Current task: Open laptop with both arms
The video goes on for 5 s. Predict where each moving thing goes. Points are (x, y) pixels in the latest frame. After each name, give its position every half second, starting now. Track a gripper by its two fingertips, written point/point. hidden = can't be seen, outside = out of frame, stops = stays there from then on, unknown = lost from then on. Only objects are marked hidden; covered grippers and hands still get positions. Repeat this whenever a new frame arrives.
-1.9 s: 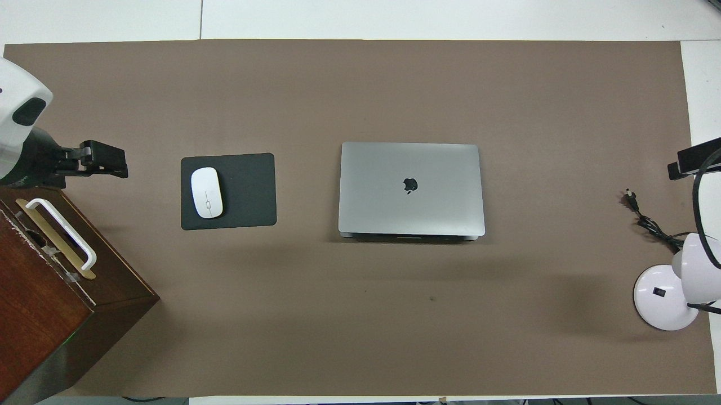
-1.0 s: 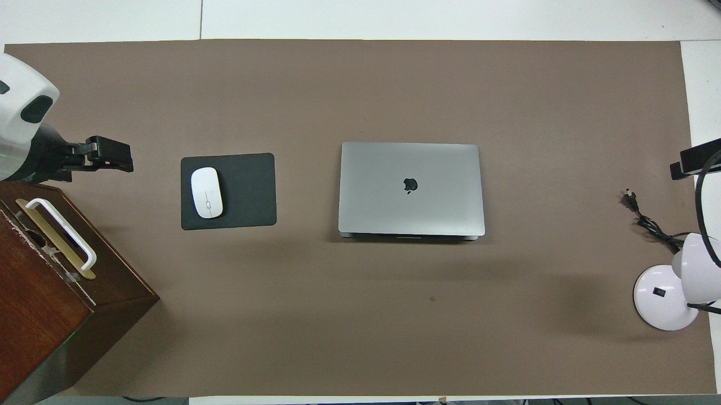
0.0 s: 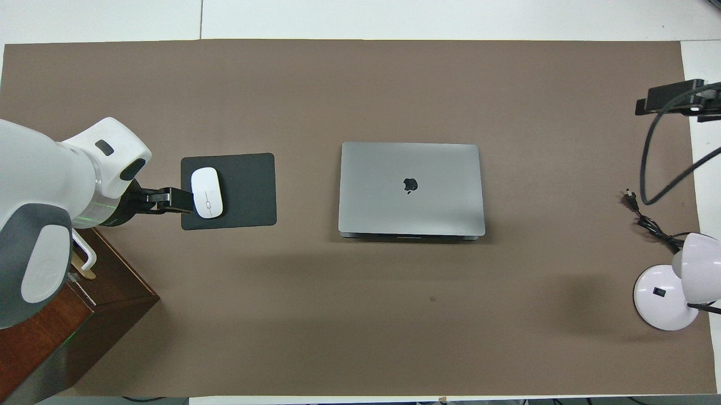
robot's left gripper: (185, 206)/(132, 209) (223, 210)/(181, 212) (227, 215)/(227, 215) (268, 214)/(267, 215) (275, 207)/(275, 207) (293, 207)/(294, 207) (315, 223)/(315, 223) (335, 235)/(335, 236) (347, 230)/(347, 230) stops
robot's right gripper: (699, 112)/(641, 106) (611, 90)/(571, 66) (530, 97)/(509, 61) (513, 129)/(502, 93) (484, 146)/(475, 110) (481, 149)/(475, 112) (457, 182)/(452, 147) (438, 228)/(427, 198) (437, 240)/(424, 210) (433, 246)/(419, 217) (427, 252)/(413, 222)

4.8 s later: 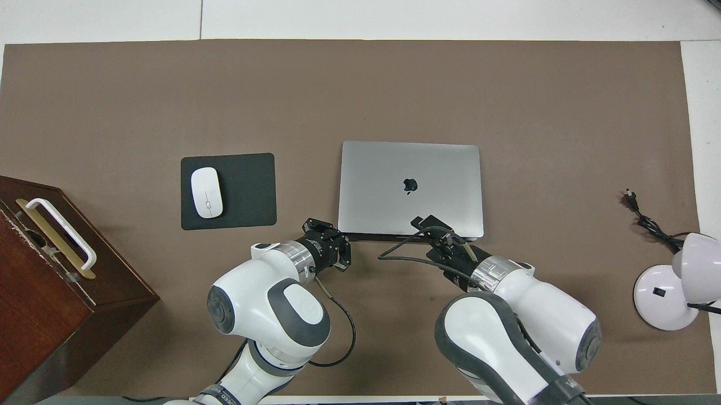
robot's right gripper: (428, 250)/(414, 221) (427, 253)/(412, 224) (427, 254)/(412, 225) (427, 254)/(412, 225) (427, 253)/(413, 223) (427, 254)/(413, 225) (425, 245)/(411, 216) (430, 235)/(417, 205) (430, 231)/(418, 200) (428, 220)/(416, 189) (421, 194)/(409, 162)

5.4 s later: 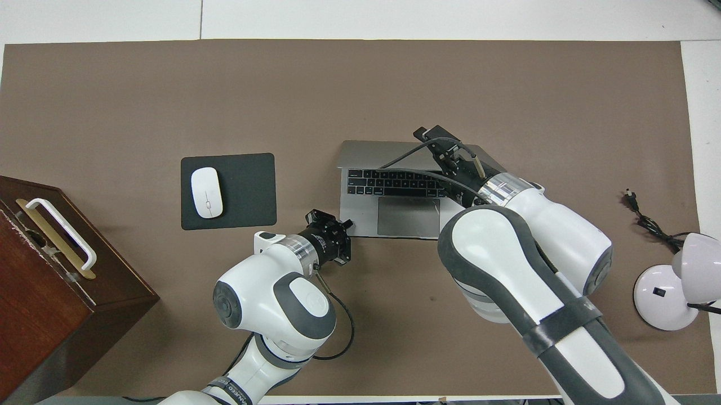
silver laptop: (412, 189) (412, 186) (413, 177) (414, 170) (415, 165) stops
robot's left gripper: (348, 221)/(349, 221) (348, 221)/(349, 221) (348, 221)/(349, 221) (349, 221)/(349, 221) (348, 221)/(349, 221) (348, 221)/(349, 221) (349, 220)/(350, 220) (352, 209)/(353, 210) (345, 197)/(345, 197) (328, 169)/(329, 169) (289, 131)/(289, 131)
robot's right gripper: (429, 166)/(417, 132) (442, 140)/(431, 106) (453, 122)/(443, 86) (465, 111)/(458, 73) (468, 97)/(462, 58) (466, 90)/(460, 50) (461, 93)/(458, 51) (456, 110)/(459, 64) (517, 116)/(515, 67) (610, 138)/(591, 95) (687, 168)/(640, 146)

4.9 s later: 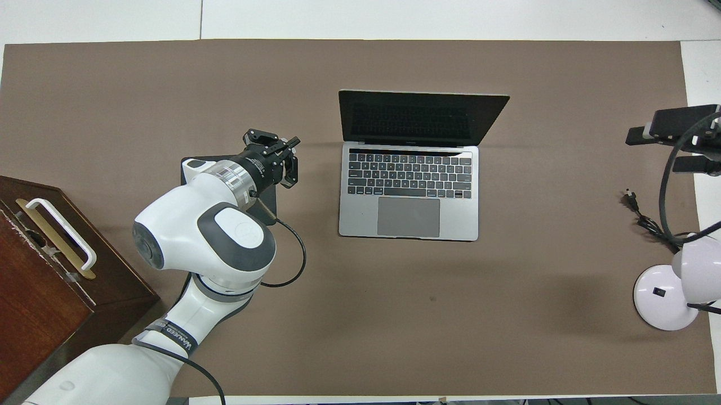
robot's left gripper: (295, 139)/(295, 139) (258, 113)/(258, 114) (227, 139)/(227, 139) (190, 167)/(180, 177) (168, 187)/(129, 208) (158, 199)/(110, 219) (132, 217)/(79, 238) (123, 203)/(68, 223) (137, 193)/(85, 212) stops
robot's right gripper: (673, 162)/(630, 136) outside/(670, 174) outside/(675, 192) outside/(674, 186) outside/(673, 187) outside/(669, 187) outside/(671, 187) outside/(674, 188) outside/(683, 190) outside/(686, 195) outside/(686, 196)

